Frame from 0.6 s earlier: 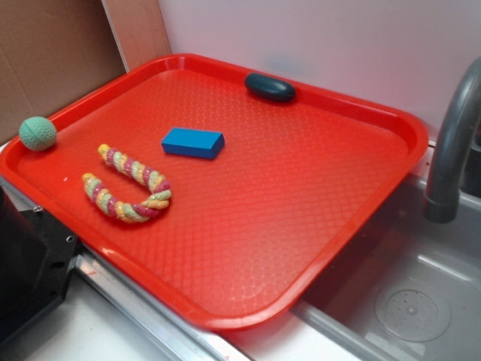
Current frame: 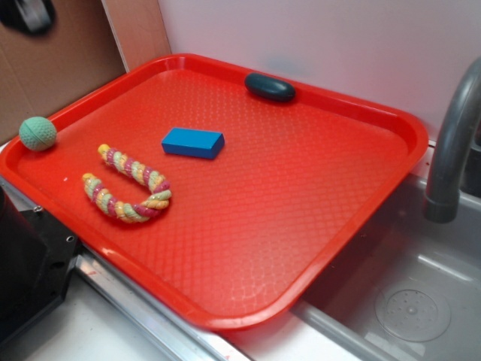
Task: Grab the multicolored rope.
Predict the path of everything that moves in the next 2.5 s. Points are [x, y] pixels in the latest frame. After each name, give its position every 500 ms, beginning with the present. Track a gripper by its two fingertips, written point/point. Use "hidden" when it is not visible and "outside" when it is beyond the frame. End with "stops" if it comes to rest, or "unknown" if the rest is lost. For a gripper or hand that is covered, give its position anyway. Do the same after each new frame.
multicolored rope: [129, 188] [129, 188] [129, 189] [125, 183] [107, 152] [90, 121]
black robot gripper: [41, 33]/[5, 12] [126, 164]/[77, 129] [154, 216]/[109, 176] [161, 230]/[124, 190] [142, 176]/[113, 149] [123, 121]/[103, 108]

